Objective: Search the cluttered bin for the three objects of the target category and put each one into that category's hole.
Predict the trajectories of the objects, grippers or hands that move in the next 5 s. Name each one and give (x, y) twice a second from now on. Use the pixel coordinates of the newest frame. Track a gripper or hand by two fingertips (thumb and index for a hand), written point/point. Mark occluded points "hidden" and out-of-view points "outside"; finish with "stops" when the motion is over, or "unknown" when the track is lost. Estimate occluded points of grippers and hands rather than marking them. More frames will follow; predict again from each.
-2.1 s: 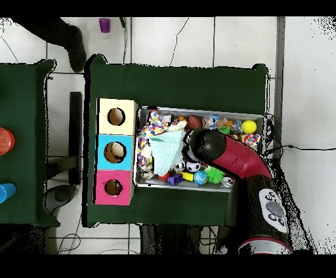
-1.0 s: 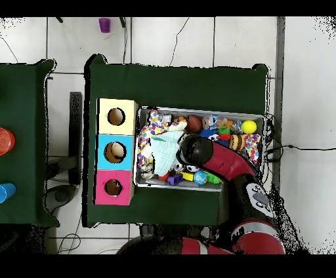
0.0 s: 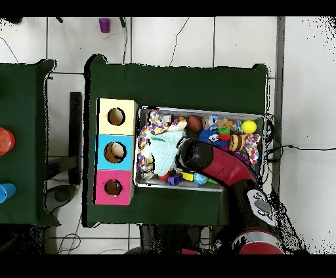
purple plastic cup: (105, 25) (105, 25) (105, 25) (105, 25) (105, 25) (105, 25) (105, 25) (91, 31) (59, 45) hidden hidden
human hand: outside outside outside outside outside outside (62, 28)/(60, 35) (90, 28)/(91, 34) (62, 44)/(63, 52) outside outside
gripper: (186, 144)/(194, 150) (189, 147)/(196, 153) (193, 148)/(200, 154) (193, 151)/(200, 157) (192, 151)/(199, 157) (192, 153)/(197, 157) (193, 154)/(195, 155) (193, 155)/(195, 157) (192, 155)/(194, 156) (192, 150)/(194, 152) (181, 147)/(184, 149)

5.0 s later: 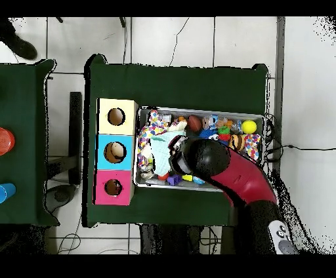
gripper: (183, 147)/(185, 149) (160, 159)/(163, 161) (146, 175)/(149, 177) (144, 183)/(146, 185) (129, 189)/(131, 191) (117, 193)/(119, 195) (117, 184)/(120, 186) (112, 187)/(114, 189) (110, 188)/(112, 190) (110, 186)/(114, 190) (111, 186)/(115, 191)

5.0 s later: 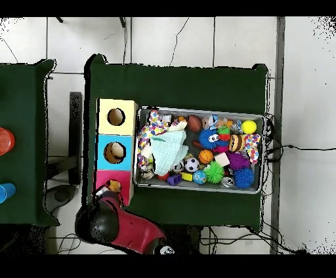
small orange plush toy: (115, 187) (117, 197) (122, 196) (123, 195) (124, 194) (123, 189) (114, 183) (103, 185) (98, 185) (102, 188) (108, 192)
gripper: (111, 187)/(115, 191) (110, 197)/(117, 205) (117, 196)/(123, 205) (118, 196)/(125, 204) (121, 201)/(121, 201) (121, 193)/(122, 194) (110, 190)/(111, 190) (99, 189)/(99, 189) (95, 190)/(95, 190) (99, 192)/(100, 192) (106, 198)/(107, 198)

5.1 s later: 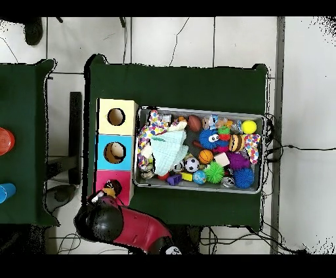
small orange plush toy: (109, 193) (110, 192) (113, 187) (116, 184) (115, 183) (116, 184) hidden hidden hidden hidden hidden
gripper: (107, 198)/(107, 199) (107, 198)/(107, 199) (110, 192)/(110, 192) (114, 189)/(115, 189) (114, 185)/(119, 191) (115, 182)/(123, 190) (116, 181)/(123, 189) (114, 175)/(123, 183) (111, 175)/(120, 183) (114, 172)/(122, 180) (120, 166)/(128, 174)

